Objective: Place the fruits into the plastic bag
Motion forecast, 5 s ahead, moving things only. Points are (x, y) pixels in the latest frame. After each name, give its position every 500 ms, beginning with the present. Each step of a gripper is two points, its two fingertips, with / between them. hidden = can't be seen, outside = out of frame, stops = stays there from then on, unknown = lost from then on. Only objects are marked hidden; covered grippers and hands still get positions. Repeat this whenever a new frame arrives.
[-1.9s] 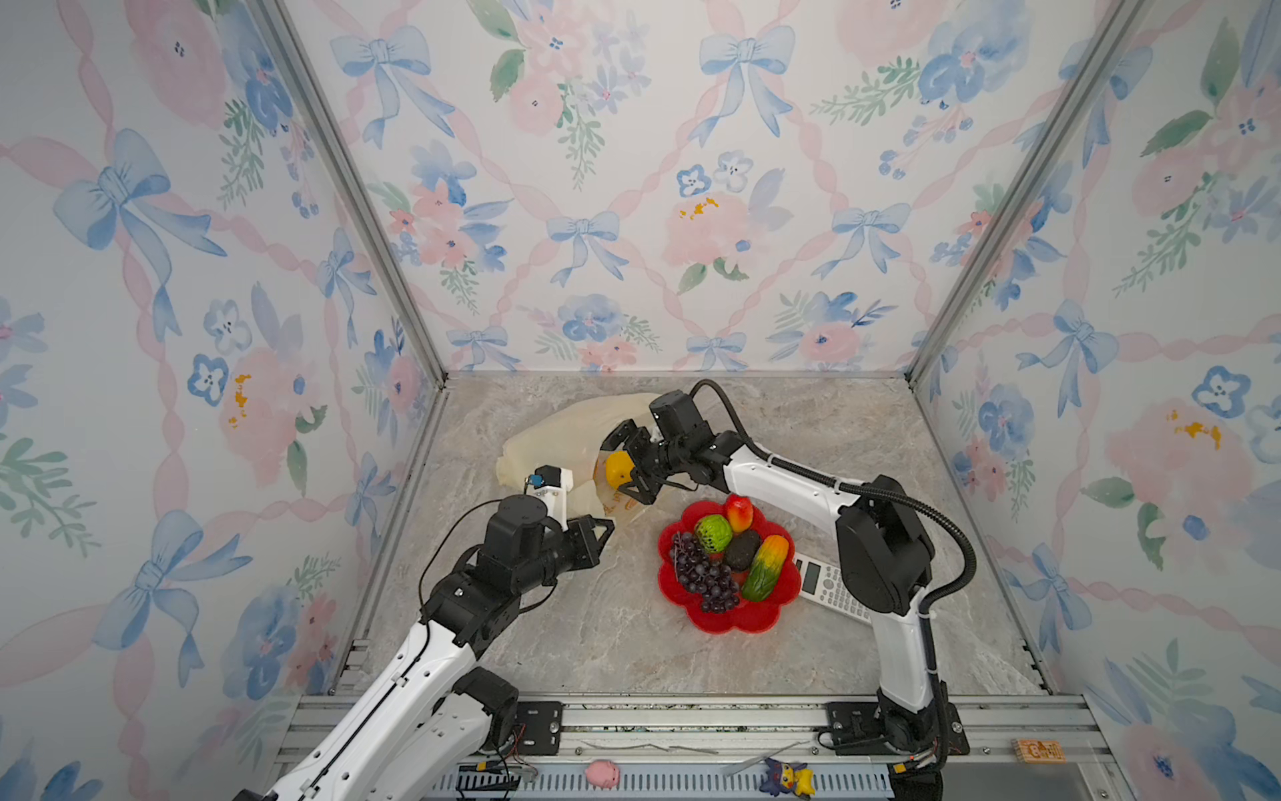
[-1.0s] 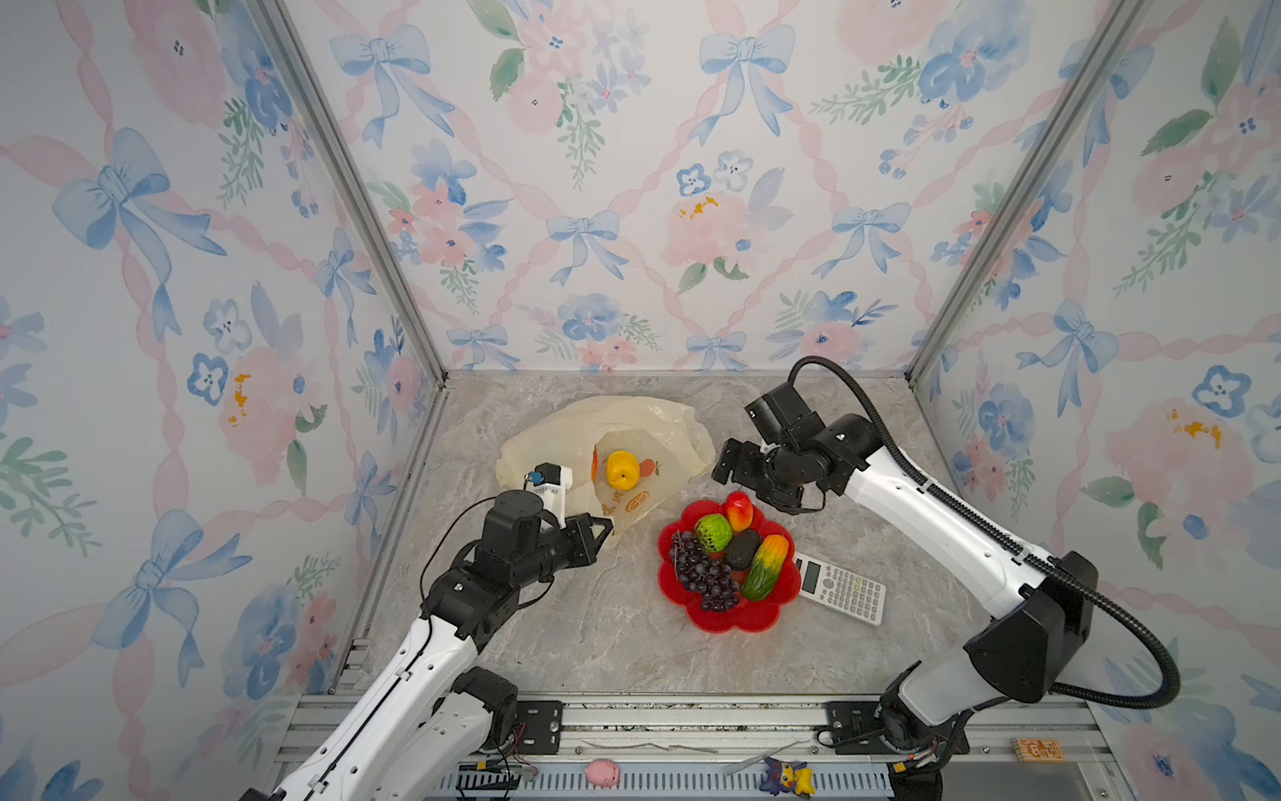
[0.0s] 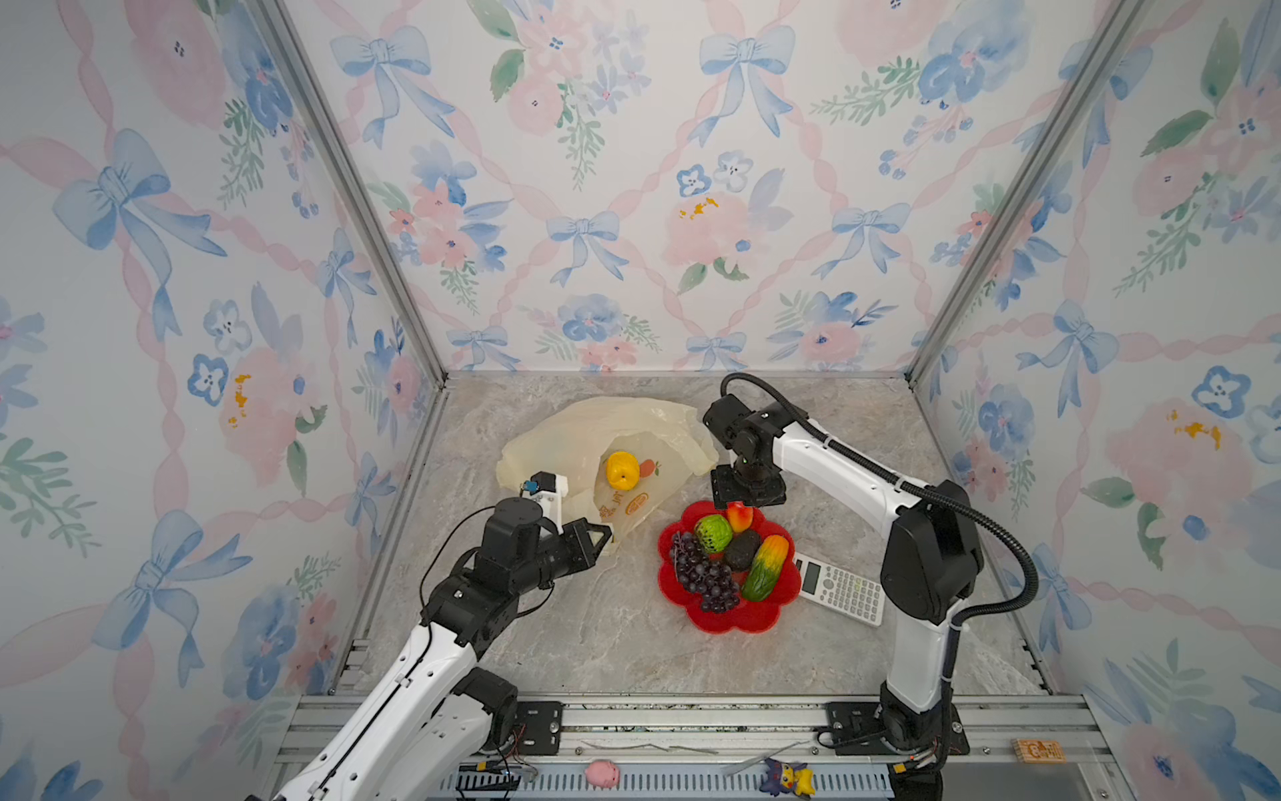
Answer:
red-orange mango: (739, 513) (739, 513) (739, 513) (747, 506) (758, 511) (731, 509) (693, 487) (638, 482) (601, 489) (588, 494) (586, 496)
robot's right gripper: (723, 505)/(762, 502) (726, 504)/(758, 503) (727, 507)/(749, 507) (733, 502)/(755, 502) (754, 496)/(776, 500) (729, 492)/(745, 507) (692, 473)/(704, 490) (636, 467)/(648, 484) (596, 476)/(607, 493) (583, 480)/(593, 497) (580, 477)/(591, 497)

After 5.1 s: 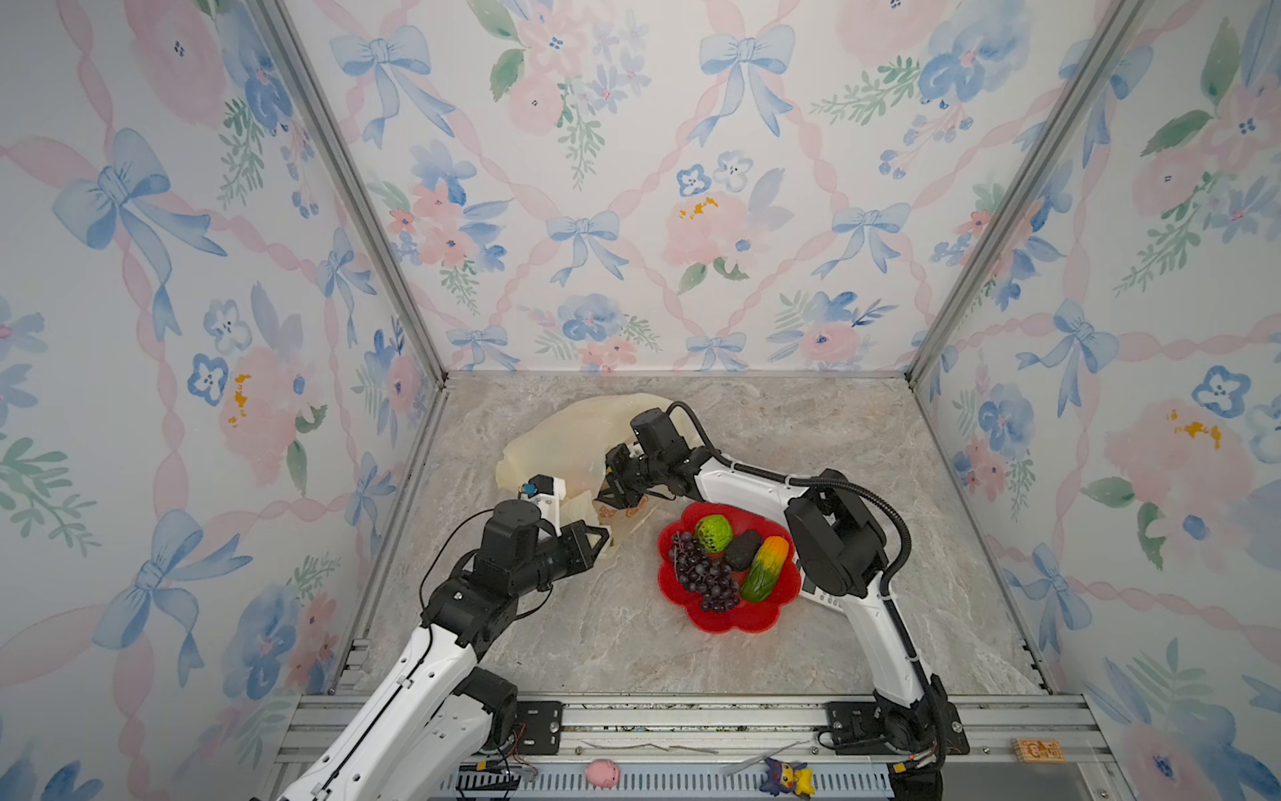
robot's right gripper: (578, 474)/(591, 496) (575, 470)/(600, 506) (584, 472)/(613, 507) (611, 470)/(651, 495) (713, 503)/(765, 516) (747, 535)/(801, 554) (749, 548)/(790, 563) (749, 562)/(783, 573) (749, 572)/(780, 581) (752, 575)/(776, 582) (765, 559)/(789, 565)

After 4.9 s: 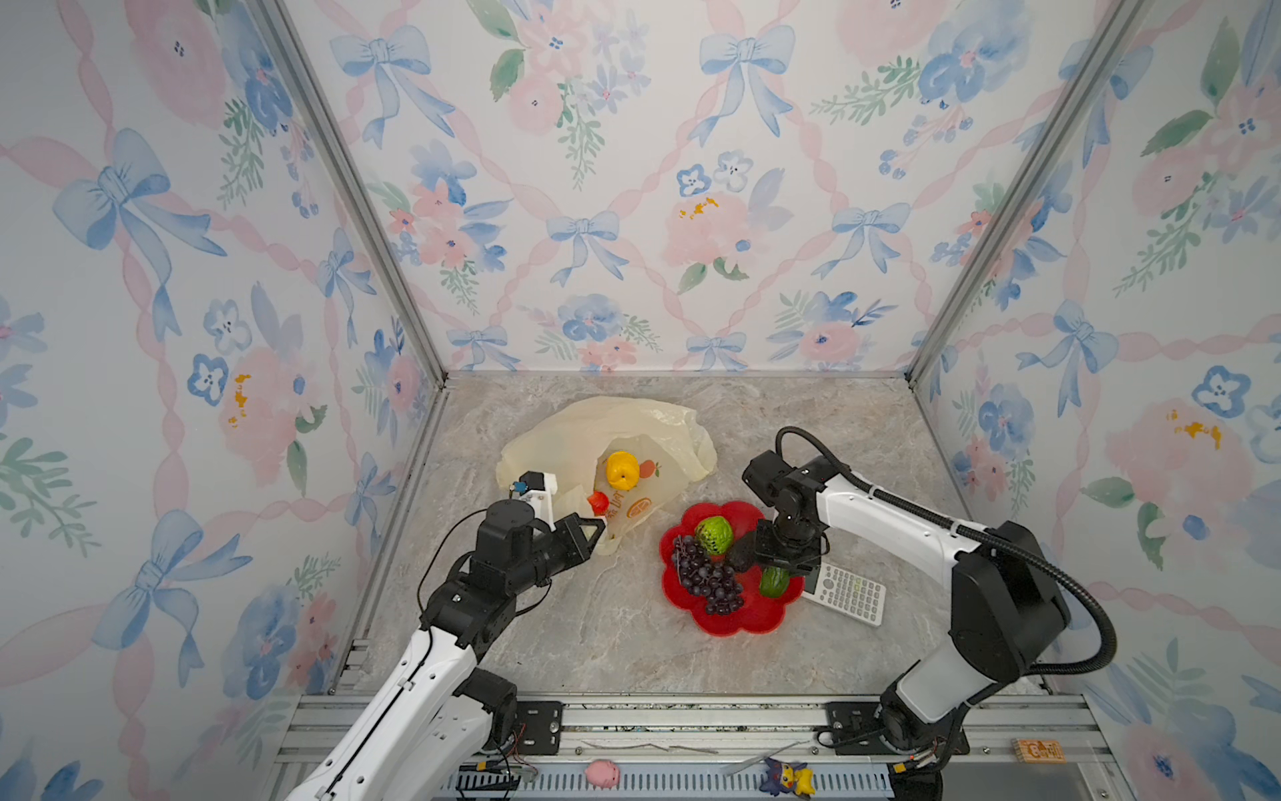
green and orange papaya: (777, 563) (773, 529) (686, 499) (634, 519) (627, 500) (628, 473) (619, 459) (610, 458) stops
robot's right gripper: (763, 568)/(787, 573) (757, 531)/(780, 537) (675, 506)/(692, 510) (617, 531)/(634, 533) (605, 513)/(622, 516) (616, 477)/(633, 485) (609, 452)/(622, 465) (603, 430)/(617, 455) (602, 432)/(621, 462) (610, 444)/(641, 476) (640, 476)/(685, 496)

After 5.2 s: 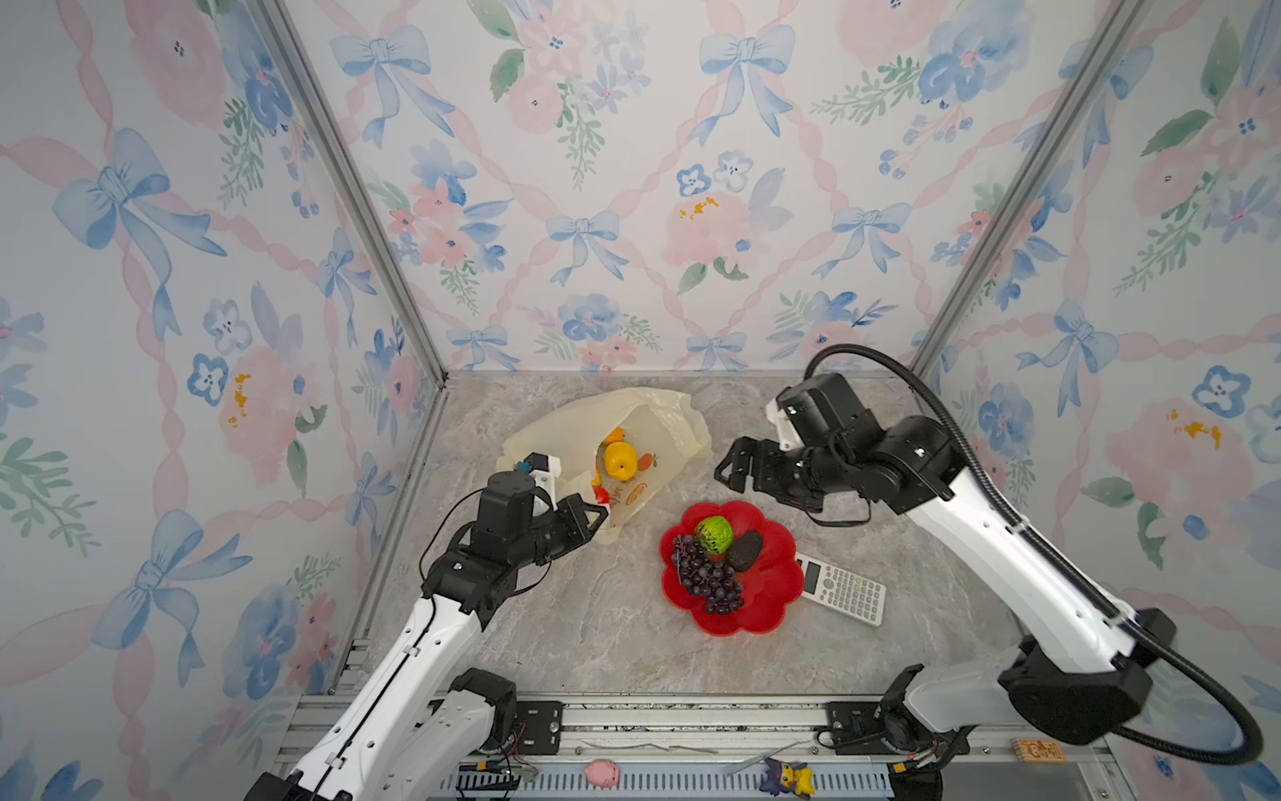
dark avocado: (745, 551) (745, 551) (745, 551) (745, 551) (745, 551) (746, 552) (756, 537) (771, 511) (711, 491) (657, 473) (630, 463)
robot's right gripper: (718, 472)/(769, 488) (819, 508)/(860, 547) (777, 530)/(806, 566) (738, 527)/(767, 557) (731, 540)/(761, 568) (730, 554)/(759, 578) (737, 551)/(758, 565) (754, 507)/(777, 520) (700, 469)/(721, 476) (637, 478)/(655, 486) (595, 469)/(611, 479)

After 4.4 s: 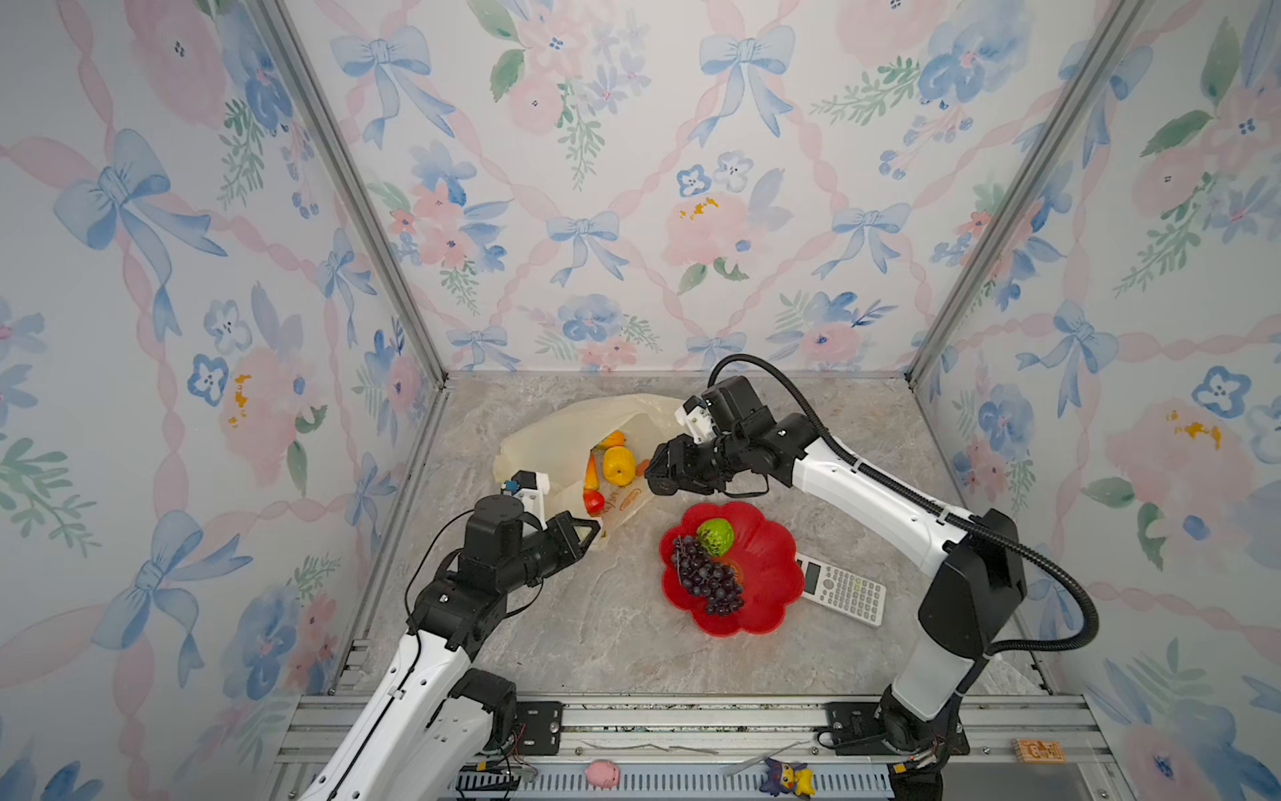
dark avocado: (663, 475) (636, 465) (608, 455) (606, 445) (605, 445) (612, 459) stops
robot's left gripper: (598, 526)/(598, 525) (600, 529)/(600, 529) (601, 531)/(602, 531) (603, 528)/(604, 528) (604, 533)/(605, 532) (612, 541)/(612, 540) (611, 540)/(612, 539) (610, 539)/(611, 539) (611, 544)/(612, 543) stops
robot's right gripper: (646, 475)/(664, 482) (601, 472)/(618, 481) (582, 455)/(596, 468) (584, 436)/(601, 455) (593, 426)/(610, 447) (610, 437)/(631, 455) (641, 470)/(670, 480) (703, 489)/(740, 492) (713, 514)/(763, 522) (696, 522)/(746, 533) (694, 534)/(740, 545)

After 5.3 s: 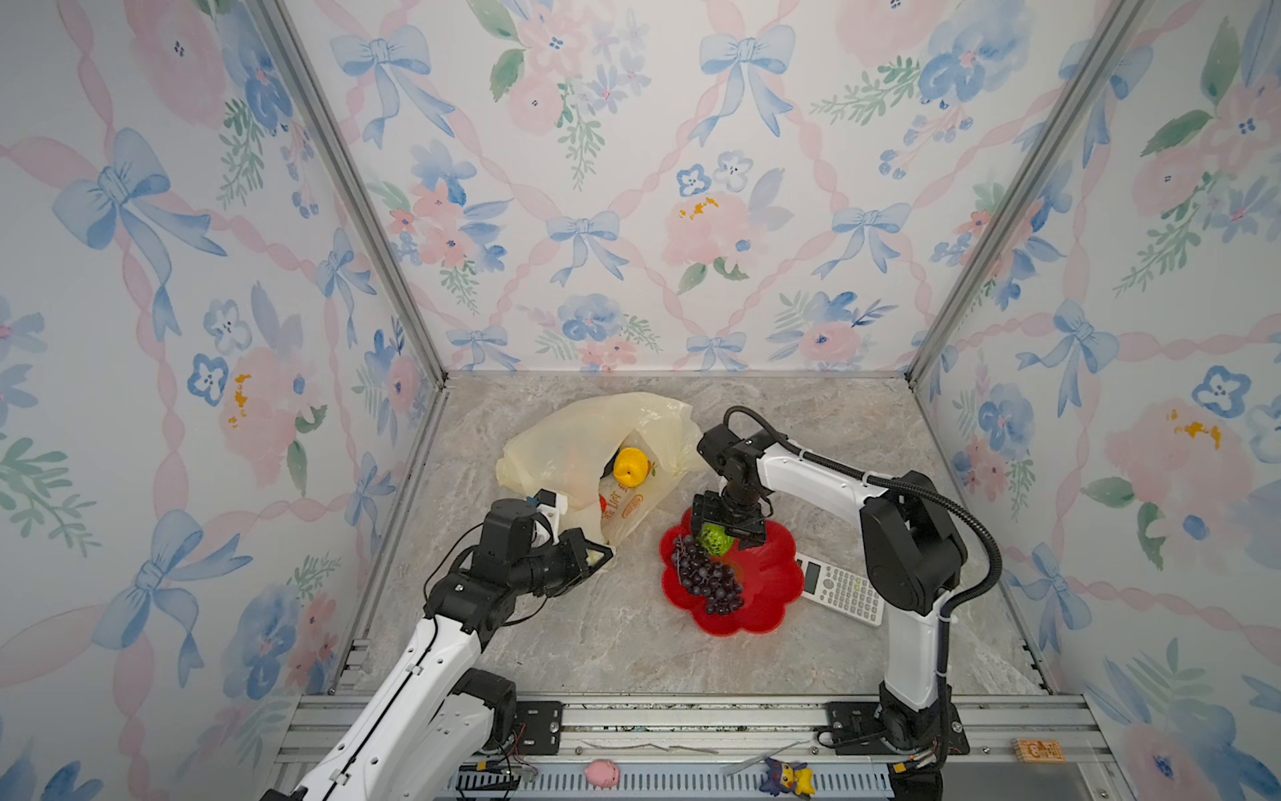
bumpy green fruit: (715, 537) (719, 541) (725, 541) (734, 519) (695, 481) (657, 455) (630, 475) (611, 486) (603, 486) stops
robot's right gripper: (695, 536)/(738, 547) (700, 540)/(734, 549) (707, 540)/(738, 548) (715, 515)/(745, 526) (691, 462)/(714, 480) (631, 446)/(650, 466) (606, 470)/(627, 489) (590, 480)/(611, 499) (581, 477)/(600, 496) (579, 470)/(603, 496) (587, 467)/(617, 497)

